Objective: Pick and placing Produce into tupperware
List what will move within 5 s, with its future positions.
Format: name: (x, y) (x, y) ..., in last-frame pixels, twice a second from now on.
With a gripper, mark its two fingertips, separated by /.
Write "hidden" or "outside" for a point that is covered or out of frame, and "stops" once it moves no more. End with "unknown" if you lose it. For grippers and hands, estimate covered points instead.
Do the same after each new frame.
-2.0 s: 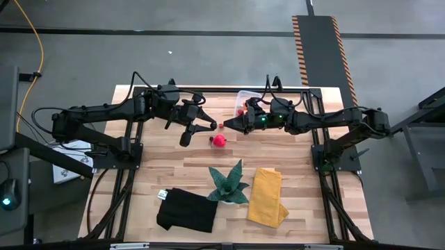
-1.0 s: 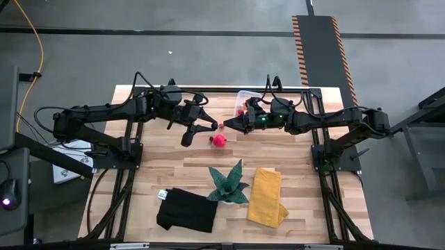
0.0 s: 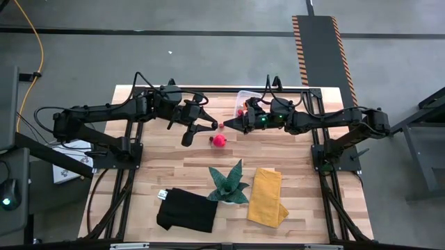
dark red cherry: (215, 126) (216, 125) (216, 125) (220, 122) (228, 117) (237, 112) (244, 108) (245, 107) stops
robot's left gripper: (217, 123)/(215, 129) (217, 122)/(216, 129) (216, 114)/(215, 127) (208, 101)/(208, 115) (201, 98)/(201, 112) (198, 99)/(199, 112) (195, 102)/(196, 114) (192, 100)/(193, 113) (191, 102)/(192, 114) (188, 106)/(189, 118) (188, 107)/(189, 119)
robot's right gripper: (224, 123)/(224, 123) (224, 123)/(224, 123) (224, 123)/(224, 123) (226, 118)/(226, 118) (231, 121)/(231, 121) (240, 114)/(240, 114) (253, 106)/(253, 106) (255, 105)/(255, 105) (250, 100)/(250, 100) (251, 99)/(251, 99) (249, 103)/(249, 103)

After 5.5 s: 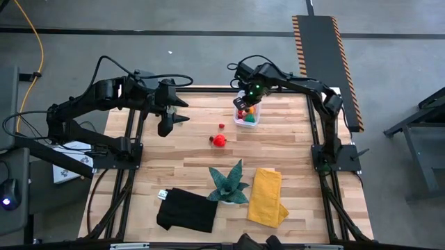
robot's right gripper: (247, 107)/(247, 107) (248, 108)/(248, 108) (248, 108)/(248, 108) (248, 108)/(248, 108) (247, 108)/(248, 108) (245, 108)/(249, 106) (244, 106)/(247, 104) (237, 96)/(241, 93) (234, 119)/(236, 115) (236, 126)/(237, 121) (238, 128)/(239, 123)

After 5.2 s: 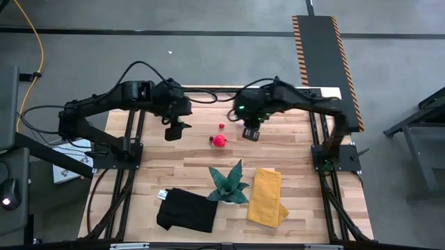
robot's left gripper: (191, 114)/(190, 126) (202, 112)/(202, 131) (209, 121)/(210, 138) (215, 123)/(217, 139) (213, 124)/(214, 139) (219, 126)/(219, 141) (214, 120)/(217, 134) (212, 124)/(214, 137) stops
robot's right gripper: (247, 123)/(248, 118) (265, 125)/(268, 121) (276, 128)/(279, 124) (276, 128)/(279, 124) (274, 127)/(277, 124) (275, 125)/(278, 122) stops

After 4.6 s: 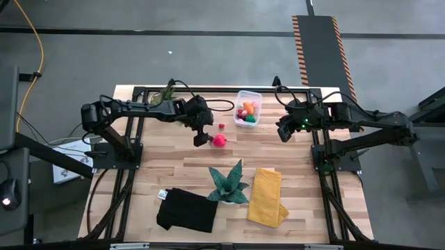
robot's left gripper: (212, 125)/(213, 139) (213, 125)/(212, 139) (216, 129)/(214, 143) (218, 132)/(217, 145) (220, 134)/(219, 147) (221, 134)/(221, 146) (222, 134)/(221, 147) stops

